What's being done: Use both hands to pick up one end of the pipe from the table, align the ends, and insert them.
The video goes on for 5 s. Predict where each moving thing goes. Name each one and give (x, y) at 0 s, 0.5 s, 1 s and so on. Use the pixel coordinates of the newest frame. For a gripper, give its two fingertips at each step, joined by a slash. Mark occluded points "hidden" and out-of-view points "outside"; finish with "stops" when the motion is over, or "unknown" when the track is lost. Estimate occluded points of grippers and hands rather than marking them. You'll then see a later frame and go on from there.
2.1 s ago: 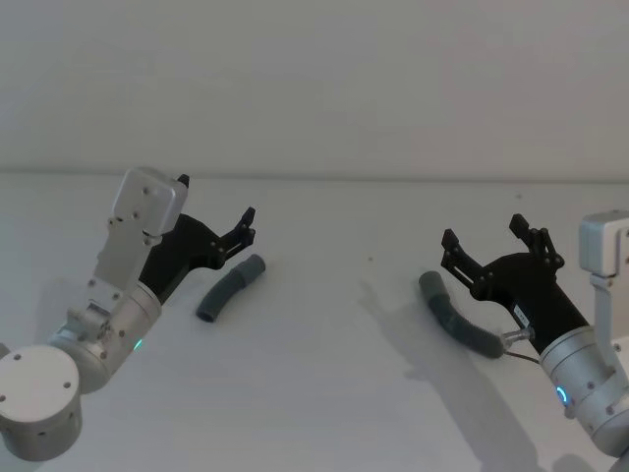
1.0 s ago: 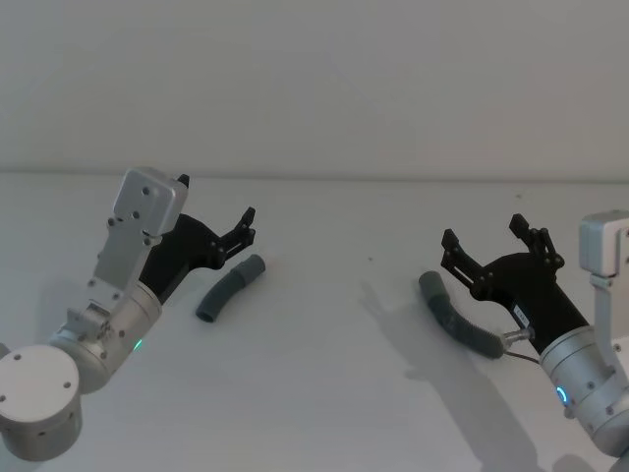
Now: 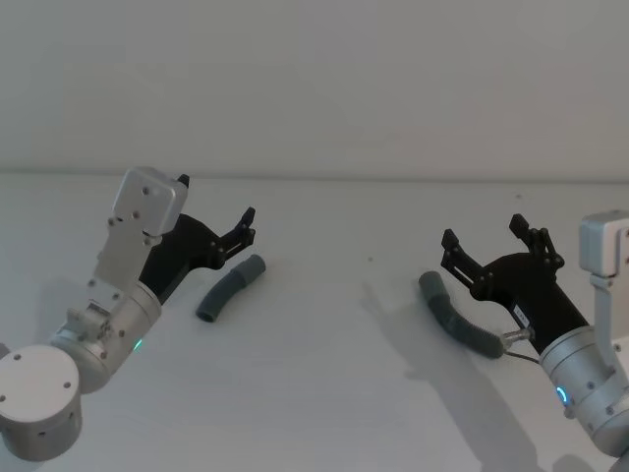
robot's left gripper: (189, 179)/(251, 213) (183, 175)/(245, 208) (197, 179)/(254, 214) (198, 202)/(251, 235) (187, 215)/(240, 244) (199, 230)/(248, 258) (209, 248)/(255, 280) (213, 259)/(257, 293) (212, 255)/(256, 290) stops
robot's right gripper: (449, 231)/(515, 215) (447, 232)/(513, 216) (448, 242)/(513, 221) (441, 259)/(503, 234) (431, 267)/(491, 244) (429, 273)/(488, 251) (429, 277)/(488, 256) (427, 290)/(484, 268) (426, 300)/(482, 276) (423, 313)/(477, 288) (417, 319)/(470, 294)

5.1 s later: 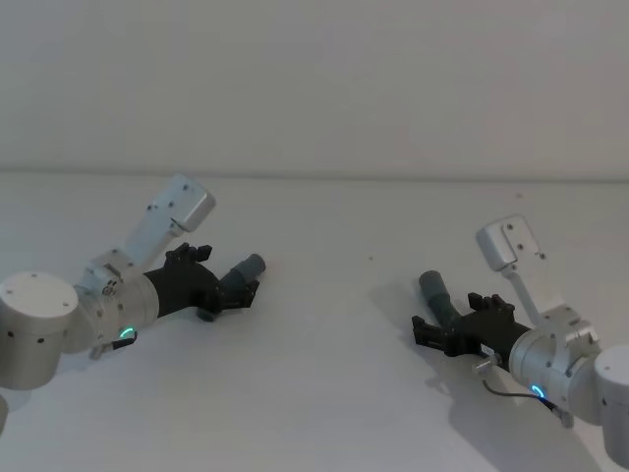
robot's left gripper: (211, 251)/(255, 287) (211, 251)/(254, 287) (210, 263)/(253, 297) (213, 272)/(252, 302) (215, 276)/(250, 302) (217, 279)/(248, 302) (218, 281)/(245, 301) (220, 282)/(243, 299) (222, 284)/(240, 298) stops
robot's right gripper: (416, 320)/(469, 295) (414, 321)/(468, 297) (414, 321)/(467, 297) (414, 322)/(467, 297) (414, 322)/(467, 297) (414, 322)/(467, 297) (418, 319)/(461, 299) (432, 313)/(449, 305) (437, 312)/(445, 308) stops

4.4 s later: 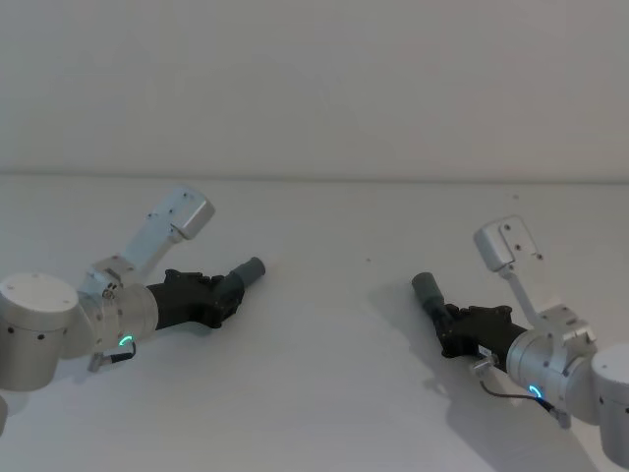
gray hose with white connector: (231, 288) (231, 288) (230, 281) (228, 265) (229, 248) (236, 229) (244, 209) (253, 203) (262, 206) (272, 209) (275, 210)
gray corrugated hose: (452, 321) (452, 321) (456, 312) (466, 290) (476, 268) (482, 246) (488, 224) (488, 219) (485, 226) (481, 233) (460, 243)
robot's left gripper: (223, 285)/(238, 297) (223, 286)/(237, 296) (223, 285)/(238, 296) (223, 270)/(236, 283) (230, 238)/(240, 255) (233, 220)/(239, 240) (240, 198)/(244, 220) (264, 186)/(266, 207) (278, 192)/(279, 214) (282, 195)/(282, 217) (283, 197)/(283, 219)
robot's right gripper: (437, 312)/(445, 308) (437, 312)/(445, 308) (437, 311)/(445, 308) (445, 291)/(452, 287) (463, 255)/(471, 250) (472, 232)/(480, 225) (473, 215)/(480, 207) (474, 213)/(480, 205) (472, 225)/(476, 216) (470, 231)/(473, 221) (442, 245)/(445, 236)

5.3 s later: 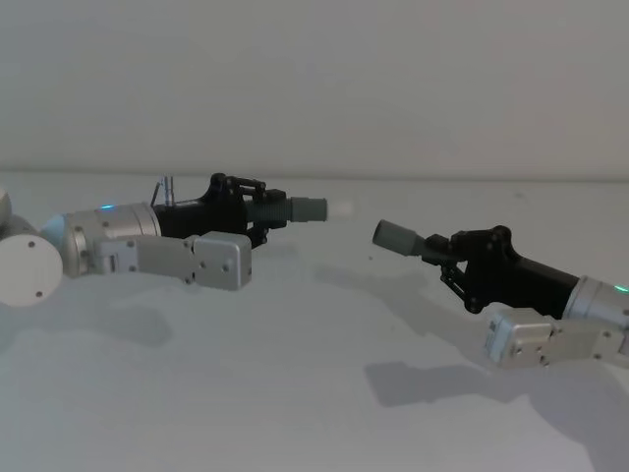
gray corrugated hose: (441, 252) (441, 242) (445, 241) (436, 242) (429, 242) (423, 241) (417, 240) (413, 240) (411, 239) (408, 238) (406, 236)
robot's right gripper: (425, 252)/(427, 242) (425, 242)/(427, 232) (432, 247)/(434, 238) (422, 246)/(423, 237) (416, 242)/(417, 233) (409, 242)/(410, 233) (403, 242)/(405, 233) (399, 242)/(400, 233) (396, 243)/(397, 234) (393, 242)/(394, 233) (391, 238)/(392, 229)

